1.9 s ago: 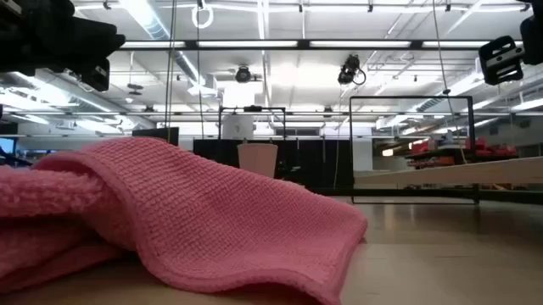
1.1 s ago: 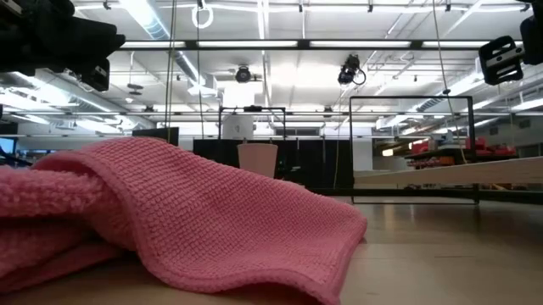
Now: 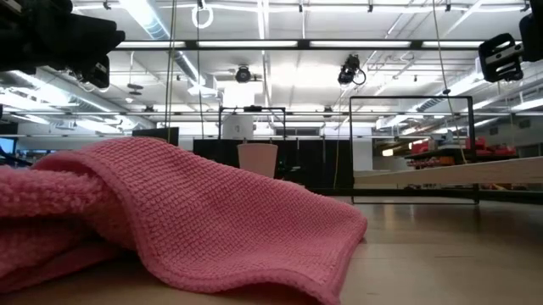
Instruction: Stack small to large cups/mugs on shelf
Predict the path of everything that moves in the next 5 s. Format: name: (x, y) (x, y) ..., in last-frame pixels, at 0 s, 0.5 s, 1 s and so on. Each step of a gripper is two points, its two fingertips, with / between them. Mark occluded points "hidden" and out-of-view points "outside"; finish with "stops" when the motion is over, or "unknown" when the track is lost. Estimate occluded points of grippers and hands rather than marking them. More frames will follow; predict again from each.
robot's left gripper: (124, 39)/(116, 31) outside outside outside outside outside outside outside outside outside outside
robot's right gripper: outside/(530, 13) outside outside outside outside outside outside outside outside outside (293, 51)/(296, 55)

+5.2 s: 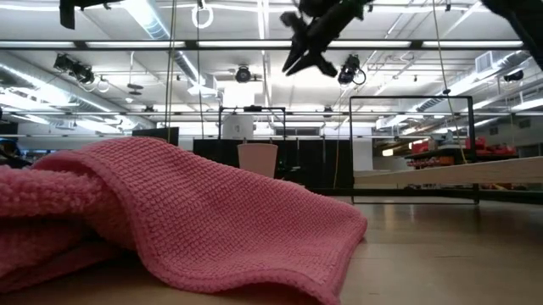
pink cup with label: (257, 169) (257, 169) (257, 169) (255, 169) (254, 169) (255, 169) (256, 169) (256, 169) (258, 162) (256, 147) (312, 69)
robot's left gripper: outside (130, 11)/(131, 6) (129, 13)/(131, 8) (129, 13)/(131, 8) (129, 16)/(130, 11) (128, 18)/(130, 13) stops
robot's right gripper: (281, 73)/(284, 77) (271, 111)/(275, 114) (272, 147)/(276, 149) (264, 141)/(271, 145) (262, 141)/(271, 145) (262, 155)/(270, 159) (258, 158)/(267, 162) (262, 159)/(269, 162) (264, 160)/(267, 161) (265, 147)/(265, 147) (300, 41)/(300, 41)

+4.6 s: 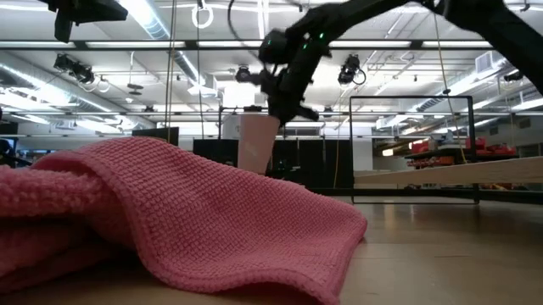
pink cup with label: (256, 144) (327, 51) (378, 25) (416, 44) (446, 65) (441, 92) (436, 120) (437, 129) stops
robot's right gripper: (266, 132)/(266, 132) (322, 27)/(322, 27) outside (449, 11)/(449, 11) (439, 66)/(439, 66) (442, 96)/(442, 96) (435, 118)/(435, 118) (435, 123)/(435, 123) (435, 122)/(436, 124) (434, 122)/(437, 124) (436, 111)/(439, 112)

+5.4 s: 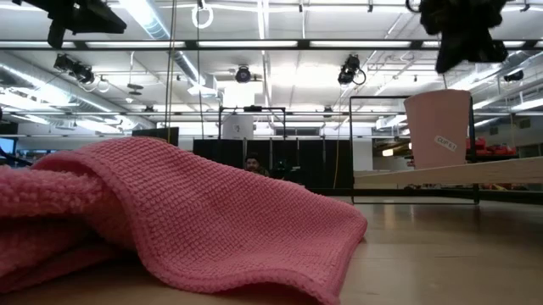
tall orange cup: hidden hidden hidden hidden hidden hidden hidden hidden hidden (177, 126) (222, 58)
robot's left gripper: (126, 32)/(128, 29) outside outside (168, 61)/(170, 60) (139, 95)/(143, 92) (129, 123)/(136, 122) (131, 140)/(140, 139) (127, 149)/(137, 149) (133, 149)/(134, 149) (153, 123)/(154, 123) (213, 42)/(213, 42)
robot's right gripper: (435, 74)/(437, 77) (407, 1)/(408, 5) (400, 8)/(402, 12) outside/(403, 2) (400, 0)/(401, 4) (394, 10)/(395, 14) stops

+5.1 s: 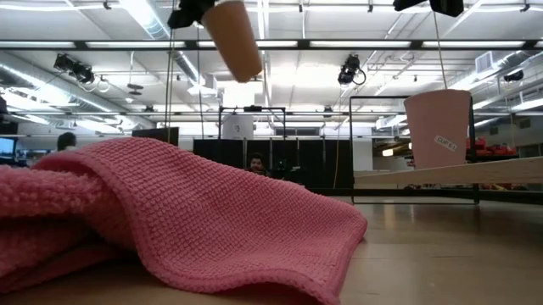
tall orange cup: (233, 41) (282, 77) (293, 106) (304, 135) (313, 153) stops
robot's left gripper: (218, 35)/(218, 35) (268, 67)/(268, 67) (290, 109)/(290, 109) (295, 132)/(295, 132) (295, 136)/(296, 135) (293, 136)/(298, 133) (296, 91)/(303, 82) (256, 72)/(260, 67) (230, 62)/(234, 59) (210, 91)/(214, 89) (199, 110)/(203, 108)
robot's right gripper: (394, 10)/(395, 14) (394, 10)/(395, 14) (395, 8)/(397, 12) (394, 14)/(395, 18) (393, 22)/(395, 25) (394, 22)/(395, 26) (393, 21)/(394, 25) (373, 4)/(374, 9) (334, 28)/(336, 32) (320, 83)/(322, 86) (318, 100)/(322, 104)

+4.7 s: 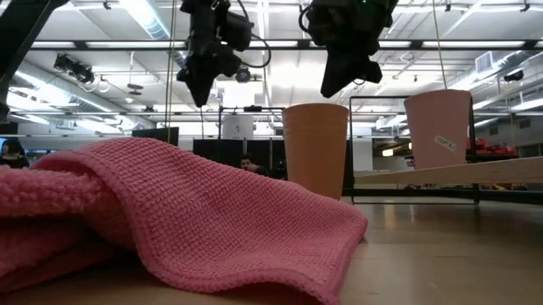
tall orange cup: (316, 153) (316, 153) (316, 153) (316, 153) (317, 153) (321, 151) (336, 134) (398, 81) (459, 28) (489, 21) (499, 45)
robot's left gripper: (198, 106)/(202, 104) (205, 110)/(209, 108) (206, 110)/(210, 108) (207, 110)/(211, 108) (209, 111)/(213, 108) (209, 111)/(213, 108) (212, 111)/(216, 108) (212, 111)/(216, 108) (216, 111)/(220, 109) stops
robot's right gripper: (319, 98)/(321, 100) (319, 105)/(323, 110) (320, 115)/(324, 119) (321, 130)/(326, 133) (322, 131)/(325, 133) (324, 131)/(324, 131) (319, 108)/(319, 108) (348, 36)/(348, 36) outside (489, 45)/(489, 45) (488, 63)/(488, 63)

